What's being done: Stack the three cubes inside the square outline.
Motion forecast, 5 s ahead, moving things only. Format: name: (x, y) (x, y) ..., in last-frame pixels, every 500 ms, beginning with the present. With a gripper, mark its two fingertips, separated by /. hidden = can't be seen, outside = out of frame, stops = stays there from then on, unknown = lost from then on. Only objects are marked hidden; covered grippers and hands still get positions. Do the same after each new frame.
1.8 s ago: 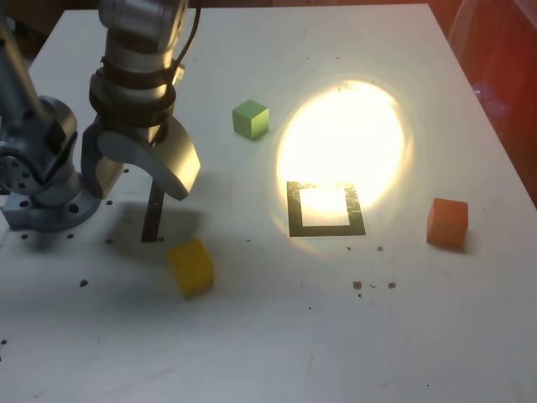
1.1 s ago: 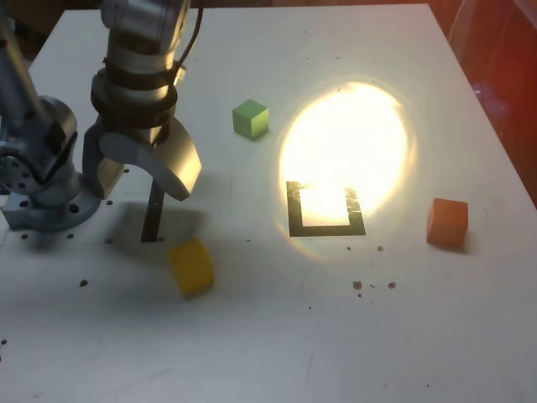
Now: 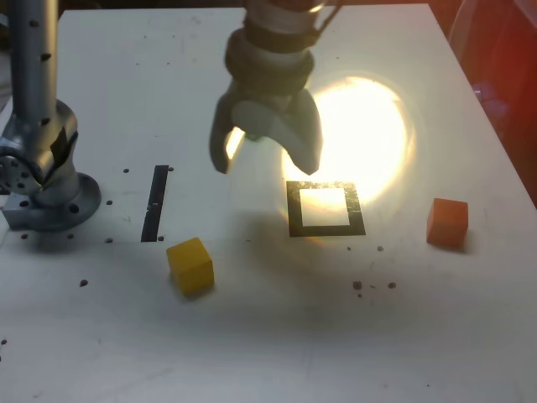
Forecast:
red cube: (447, 223) (447, 223) (447, 223) (447, 223) (447, 223) (441, 222) (421, 212) (370, 176) (335, 179) (328, 190) (325, 196)
gripper: (303, 189)/(230, 163) (397, 202)/(320, 175) (459, 220)/(378, 194) (492, 252)/(414, 226) (469, 255)/(414, 237) (441, 245)/(417, 237) (429, 238)/(407, 230) (372, 195)/(349, 188) (343, 203)/(321, 198) (334, 216)/(312, 211) (371, 225)/(300, 209)

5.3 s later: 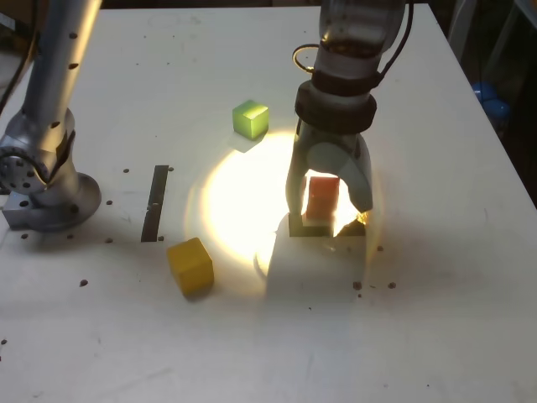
yellow cube: (190, 266) (190, 266) (190, 266) (190, 266) (190, 266) (190, 266) hidden hidden (272, 168) (306, 147) (320, 158)
gripper: (373, 219)/(301, 204) (319, 194)/(247, 172) (277, 223)/(216, 176) (228, 262)/(179, 205) (214, 297)/(172, 241) (198, 280)/(181, 259) (195, 275)/(182, 259) (209, 251)/(195, 235) (289, 172)/(267, 161) (320, 158)/(298, 151) (330, 170)/(308, 163)

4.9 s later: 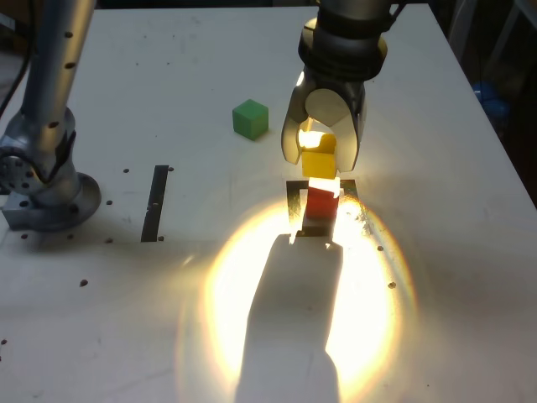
yellow cube: (319, 155) (323, 168) (326, 177) stops
green cube: (251, 119) (251, 119) (251, 119) (251, 119) (251, 119) (251, 119) (252, 119) (253, 119) (250, 114) (255, 105) (297, 83)
gripper: (329, 165)/(307, 159) (331, 178)/(309, 171) (376, 195)/(304, 171) (340, 152)/(269, 132) (291, 111)/(229, 105) (269, 116)/(213, 113) (270, 130)/(223, 126) (245, 137)/(230, 136) (244, 137)/(231, 136) (255, 121)/(240, 119) (297, 100)/(279, 96)

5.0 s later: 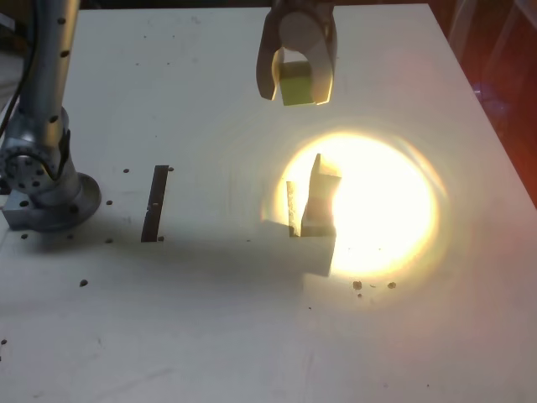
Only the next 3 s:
green cube: (297, 83) (318, 109) (324, 126) (329, 143) (332, 154) stops
gripper: (297, 100)/(279, 96) (321, 126)/(302, 121) (324, 151)/(305, 144) (352, 170)/(309, 154) (380, 183)/(304, 154) (338, 140)/(259, 118) (254, 162)/(177, 146)

